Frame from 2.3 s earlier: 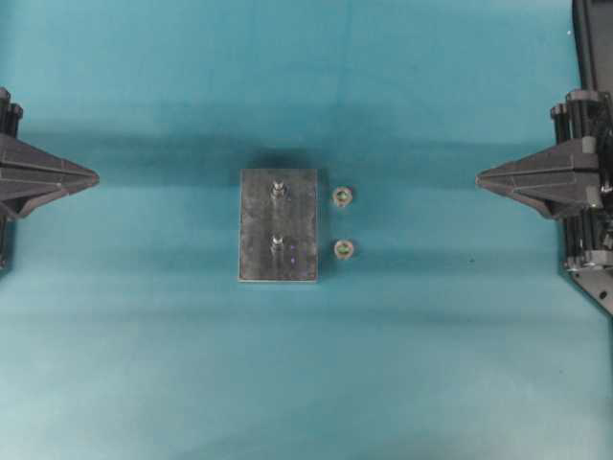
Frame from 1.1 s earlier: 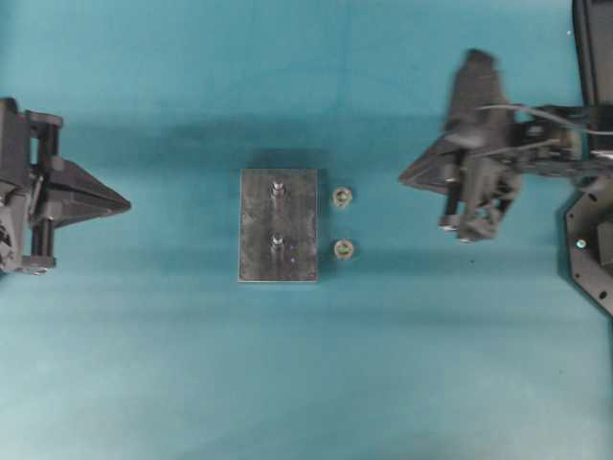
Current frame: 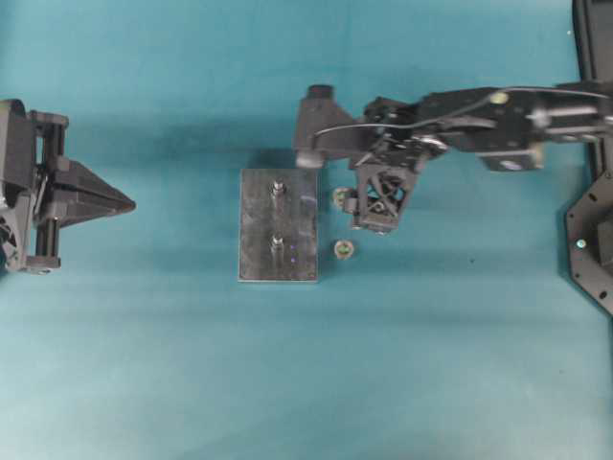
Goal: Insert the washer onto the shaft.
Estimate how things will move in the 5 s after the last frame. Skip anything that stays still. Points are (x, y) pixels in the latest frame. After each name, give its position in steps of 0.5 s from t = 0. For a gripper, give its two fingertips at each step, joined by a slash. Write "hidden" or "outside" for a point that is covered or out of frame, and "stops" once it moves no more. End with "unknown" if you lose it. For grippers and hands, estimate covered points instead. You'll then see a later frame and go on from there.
metal washer: (342, 196) (342, 196) (342, 196) (342, 196) (336, 195) (319, 191) (299, 188) (281, 187) (276, 187) stops
robot's right gripper: (349, 209)/(355, 161) (345, 212)/(347, 166) (345, 214)/(347, 171) (343, 207)/(344, 185) (342, 208)/(342, 188) (313, 182)/(313, 160) (285, 174)/(285, 151) (284, 179)/(284, 156) (280, 185)/(280, 162) (279, 187)/(278, 165) (280, 194)/(280, 161)

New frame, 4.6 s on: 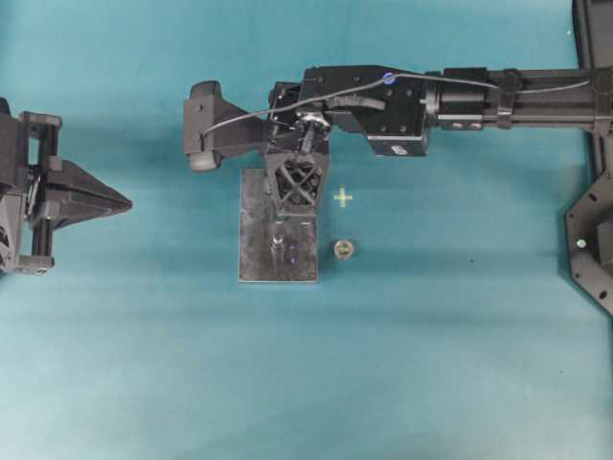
robot's right gripper: (278, 187)/(278, 165) (281, 204)/(281, 153) (305, 194)/(305, 139) (335, 228)/(338, 174) (345, 271)/(346, 219) (343, 271)/(345, 227) (346, 265)/(347, 235) (351, 258)/(352, 237) (315, 231)/(315, 208) (286, 235)/(285, 213) (283, 239)/(281, 217)

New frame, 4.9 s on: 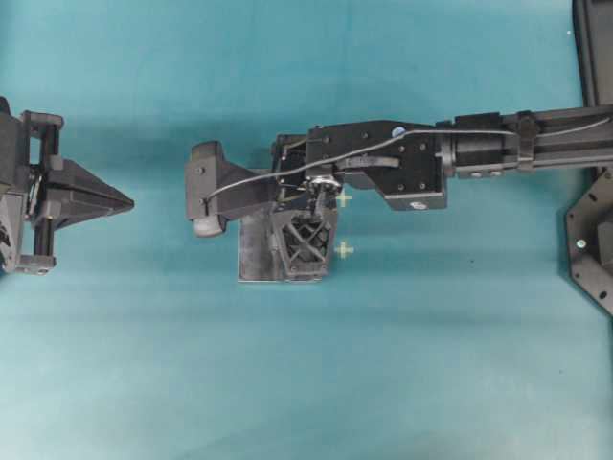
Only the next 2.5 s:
robot's right gripper: (284, 239)/(282, 217) (283, 244)/(281, 222) (282, 247)/(280, 224) (286, 265)/(282, 207) (282, 279)/(279, 226) (284, 262)/(283, 221)

